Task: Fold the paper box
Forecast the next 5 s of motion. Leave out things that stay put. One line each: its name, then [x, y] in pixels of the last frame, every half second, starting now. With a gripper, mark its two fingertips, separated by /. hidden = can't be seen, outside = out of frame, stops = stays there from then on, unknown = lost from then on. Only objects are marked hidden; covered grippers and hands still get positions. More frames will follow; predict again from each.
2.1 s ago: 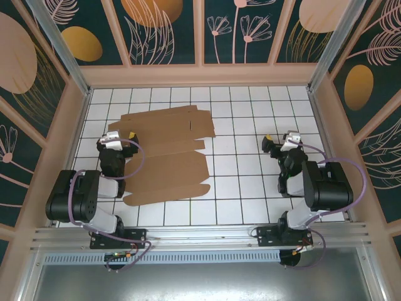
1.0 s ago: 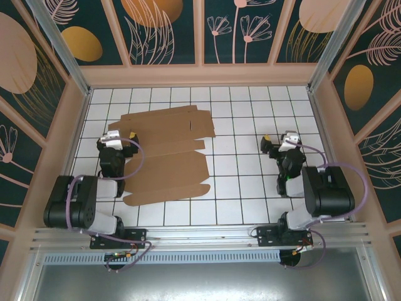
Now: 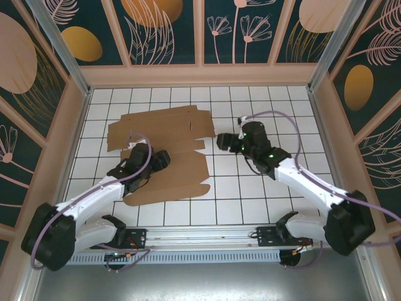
brown cardboard box blank: [163, 154] [165, 154] [179, 151] [199, 154] [199, 154] [198, 156] [201, 158] [204, 157] [204, 155] [211, 145] [228, 122]
robot's left gripper: [152, 161]/[166, 155] [164, 163]/[164, 163] [180, 163]/[180, 163] [196, 154]/[197, 154] [187, 128]/[187, 127] [179, 158]/[179, 158] [183, 163]/[183, 163] [183, 164]/[183, 164] [183, 164]/[183, 164] [182, 159]/[182, 159] [176, 144]/[176, 143]
robot's right gripper: [221, 137]/[238, 137] [190, 162]/[190, 162] [201, 170]/[201, 170] [232, 148]/[236, 150] [245, 143]/[252, 158] [244, 144]/[247, 160] [242, 140]/[243, 153] [248, 135]/[249, 147] [251, 137]/[250, 140] [253, 133]/[253, 135] [255, 105]/[256, 106]

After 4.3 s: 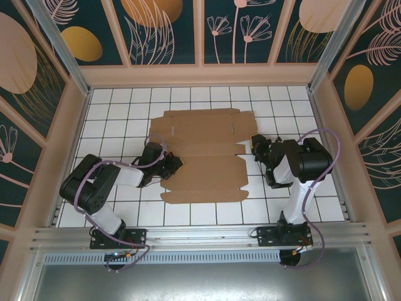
brown cardboard box blank: [204, 154] [221, 131] [239, 108] [257, 85] [249, 109] [241, 132] [229, 149] [210, 154] [209, 154] [210, 149] [207, 149]
robot's left gripper: [182, 164]/[182, 163] [181, 145]/[181, 145] [159, 124]/[162, 122] [129, 115]/[133, 113] [125, 117]/[132, 113] [161, 126]/[164, 124] [192, 146]/[193, 146] [193, 145]/[193, 145] [200, 165]/[200, 165] [193, 156]/[193, 156] [194, 145]/[194, 145]
robot's right gripper: [253, 135]/[252, 138] [253, 121]/[253, 122] [273, 56]/[273, 56] [210, 73]/[210, 73] [169, 164]/[182, 151] [223, 128]/[224, 128] [230, 162]/[230, 162] [206, 160]/[206, 160] [237, 158]/[238, 158] [233, 165]/[233, 165] [200, 175]/[200, 175]

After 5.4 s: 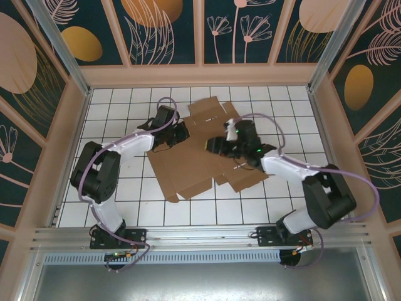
brown cardboard box blank: [204, 149] [203, 150] [201, 150] [200, 150] [200, 150] [199, 149] [196, 149] [196, 149] [196, 146] [195, 143] [186, 146]
robot's left gripper: [187, 135]/[187, 135] [194, 154]/[194, 154] [180, 155]/[181, 155] [200, 146]/[200, 145] [197, 154]/[197, 154] [197, 153]/[197, 153] [196, 153]/[197, 152] [196, 152]/[197, 152] [194, 151]/[194, 151] stops
robot's right gripper: [205, 146]/[212, 148] [223, 140]/[235, 142] [208, 157]/[216, 157] [227, 133]/[239, 135] [236, 139]/[250, 142] [236, 143]/[244, 145] [235, 144]/[239, 144] [235, 144]/[236, 143] [237, 138]/[238, 138] [231, 130]/[232, 130] [206, 124]/[207, 124]

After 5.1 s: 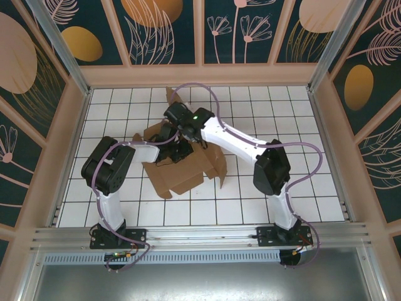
brown cardboard box blank: [184, 147] [179, 150] [178, 157] [178, 157] [179, 152] [179, 152] [179, 153] [179, 154] [178, 154] [177, 153] [175, 150]
robot's left gripper: [192, 151]/[192, 151] [187, 154]/[187, 154] [163, 144]/[164, 143] [150, 132]/[154, 125] [154, 131]/[158, 124] [157, 124]/[159, 118] [160, 118]/[161, 112] [163, 116]/[164, 116] [163, 115]/[163, 115] [160, 114]/[160, 114] [158, 115]/[158, 115]
robot's right gripper: [200, 126]/[200, 125] [193, 129]/[193, 129] [198, 127]/[198, 127] [190, 128]/[190, 128] [190, 126]/[190, 125] [190, 126]/[190, 126] [190, 128]/[190, 127] [190, 129]/[190, 129] [173, 144]/[182, 126] [174, 164]/[175, 164] [185, 188]/[185, 188]

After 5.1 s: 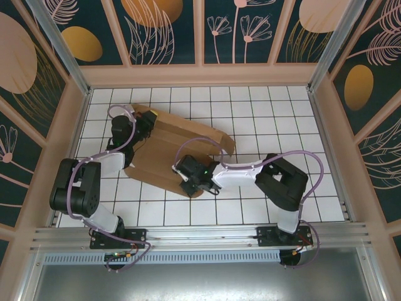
brown cardboard box blank: [175, 149] [175, 145] [179, 141] [183, 138] [182, 137] [179, 139] [177, 141] [174, 144] [175, 140] [174, 141] [173, 145]
robot's left gripper: [156, 113]/[156, 113] [152, 117]/[152, 117] [152, 113]/[152, 113] [156, 110]/[156, 110] [157, 117]/[157, 117] [154, 118]/[154, 117] [151, 120]/[151, 120] [146, 116]/[146, 116] [149, 113]/[149, 113] [146, 110]/[147, 110] [146, 114]/[146, 114]
robot's right gripper: [188, 185]/[188, 185] [200, 168]/[200, 168] [206, 164]/[206, 163] [209, 162]/[209, 162] [210, 157]/[218, 154] [204, 138]/[210, 136] [202, 159]/[202, 159] [198, 167]/[198, 167] [195, 167]/[195, 167] [196, 170]/[196, 170] [197, 175]/[197, 175]

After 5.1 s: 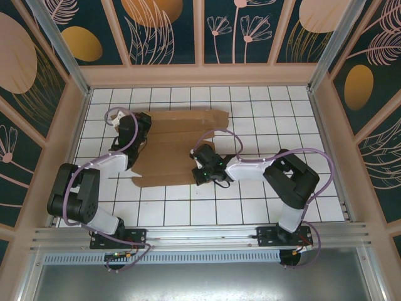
robot's right gripper: [197, 175]/[197, 175] [200, 175]/[200, 175] [206, 117]/[217, 117] [204, 115]/[215, 118] [195, 114]/[204, 119] [197, 115]/[203, 120] [218, 129]/[218, 129] [218, 137]/[218, 137] [221, 134]/[221, 134] [212, 131]/[212, 131] [203, 133]/[206, 136]

